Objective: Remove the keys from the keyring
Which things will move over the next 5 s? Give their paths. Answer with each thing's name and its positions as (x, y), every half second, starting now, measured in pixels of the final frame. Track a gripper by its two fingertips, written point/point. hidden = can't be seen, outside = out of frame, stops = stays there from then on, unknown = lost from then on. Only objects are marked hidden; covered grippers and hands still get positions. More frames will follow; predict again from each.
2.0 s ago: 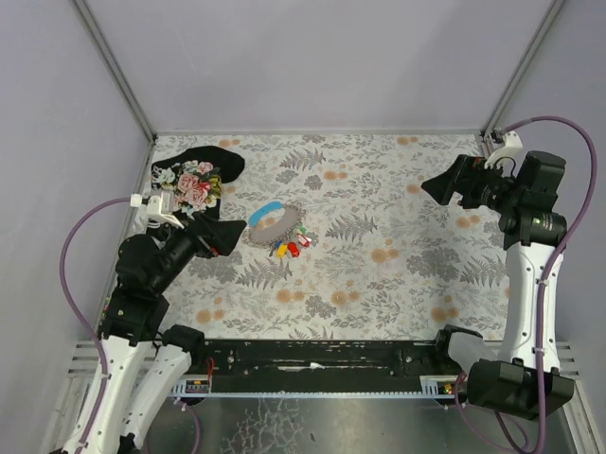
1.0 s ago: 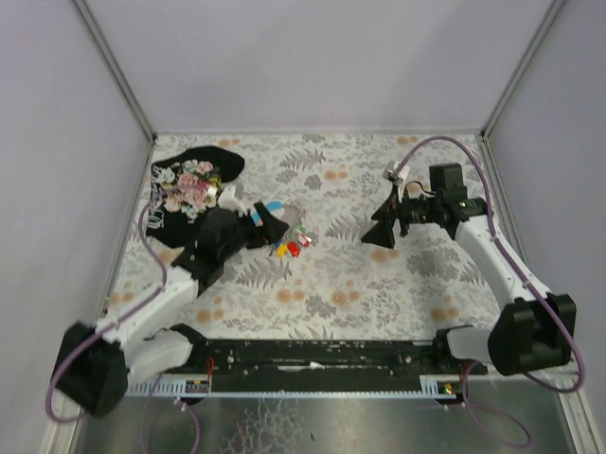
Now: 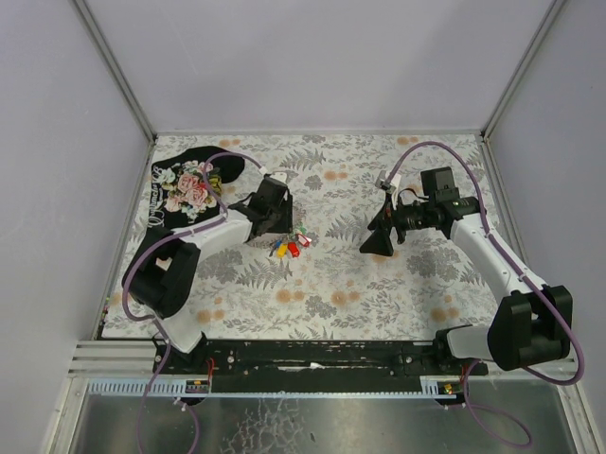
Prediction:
blue-handled keyring with colourful tagged keys: (278, 228) (278, 228) (278, 228) (278, 227) (286, 229) (304, 237) (318, 242) (323, 245) (326, 247) (329, 248) (332, 254)
robot's left gripper: (281, 225)/(291, 225) (284, 225)/(290, 224) (283, 228)/(289, 227) (285, 231)/(286, 231) (287, 223)/(287, 223) (303, 222)/(303, 222) (315, 223)/(315, 223) (321, 228)/(321, 228) (325, 230)/(325, 230) (325, 233)/(325, 233) (323, 235)/(330, 234)
robot's right gripper: (360, 249)/(367, 228) (361, 250)/(368, 230) (361, 251)/(369, 230) (361, 251)/(369, 230) (358, 250)/(363, 230) (349, 251)/(351, 235) (342, 262)/(346, 236) (333, 264)/(339, 235) (332, 260)/(338, 237) (337, 248)/(338, 244) (344, 253)/(344, 250)

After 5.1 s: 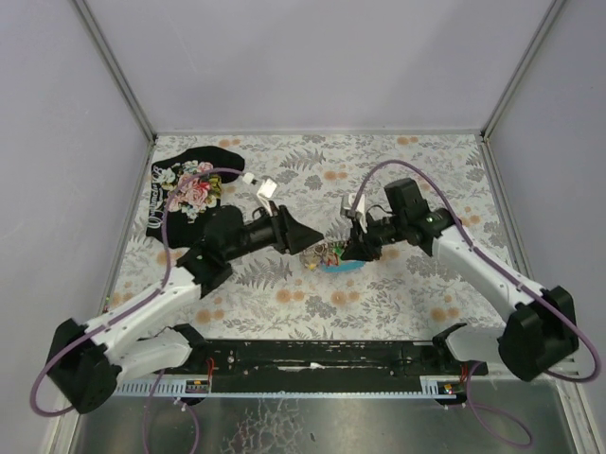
blue-handled keyring with colourful tagged keys: (333, 256) (336, 259) (339, 257) (338, 258) (339, 259) (337, 261) (335, 264) (340, 272) (343, 277) stops
robot's left gripper: (316, 233)/(325, 237) (305, 262)/(313, 270) (318, 243)/(328, 245) (321, 241)/(328, 240) (324, 249)/(333, 249) (318, 241)/(321, 242) (311, 239)/(316, 242) (305, 261)/(315, 269) (319, 259)/(325, 265) (331, 265)/(334, 267) (333, 265)/(338, 267)
robot's right gripper: (341, 256)/(342, 253) (340, 257)/(341, 254) (341, 253)/(343, 251) (340, 253)/(341, 252) (339, 253)/(341, 252) (338, 254)/(339, 252) (338, 260)/(339, 258) (348, 271)/(347, 267) (353, 277)/(352, 274) stops

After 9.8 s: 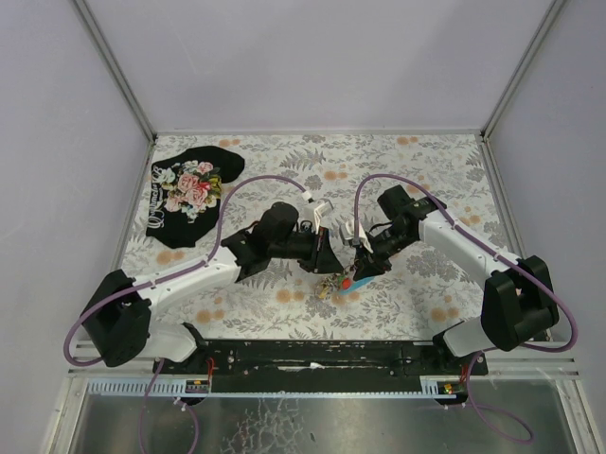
blue-handled keyring with colourful tagged keys: (345, 282) (345, 282) (345, 283) (342, 284) (345, 281) (351, 274) (352, 271) stops
robot's left gripper: (342, 270)/(344, 271) (342, 270)/(343, 270) (342, 270)/(342, 271) (341, 272)/(341, 272) (340, 267)/(340, 267) (344, 259)/(344, 259) (345, 251)/(345, 251) (347, 248)/(347, 248) stops
robot's right gripper: (354, 279)/(352, 275) (354, 279)/(352, 275) (354, 279)/(353, 276) (353, 276)/(352, 270) (357, 267)/(356, 253) (366, 255)/(367, 236) (353, 260)/(353, 250) (355, 263)/(359, 256) (356, 261)/(360, 255) (354, 257)/(356, 254) (353, 255)/(353, 255)

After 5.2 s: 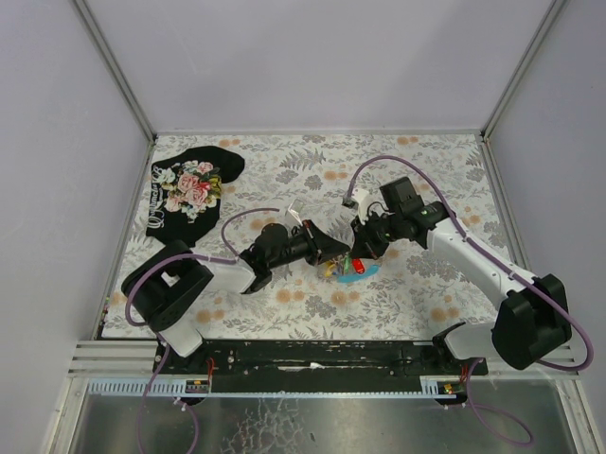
robot's left gripper: (348, 246)/(349, 245) (335, 234)/(338, 233) (322, 257)/(326, 262) (340, 264)/(344, 272) (348, 260)/(353, 270) (350, 256)/(357, 265) (348, 256)/(356, 264) (347, 260)/(356, 270) (349, 263)/(351, 266) (348, 263)/(348, 263) (344, 263)/(345, 264)

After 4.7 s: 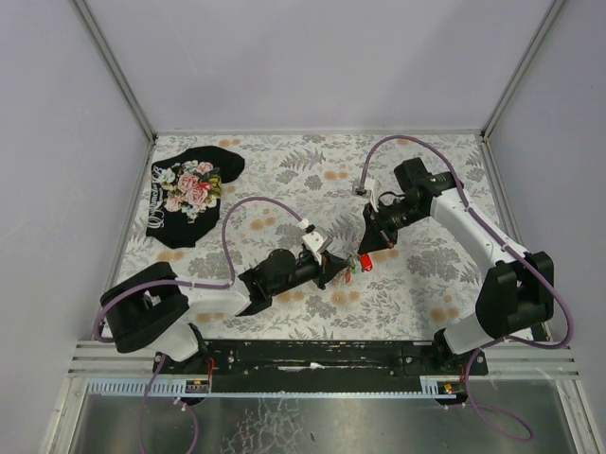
robot's right gripper: (360, 251)/(360, 251) (362, 255)/(362, 254) (360, 259)/(361, 253) (352, 266)/(352, 260) (353, 263)/(354, 256) (352, 264)/(352, 258) (353, 264)/(354, 257) (353, 264)/(353, 258) (362, 248)/(363, 242) (359, 263)/(359, 258) (358, 259)/(359, 252)

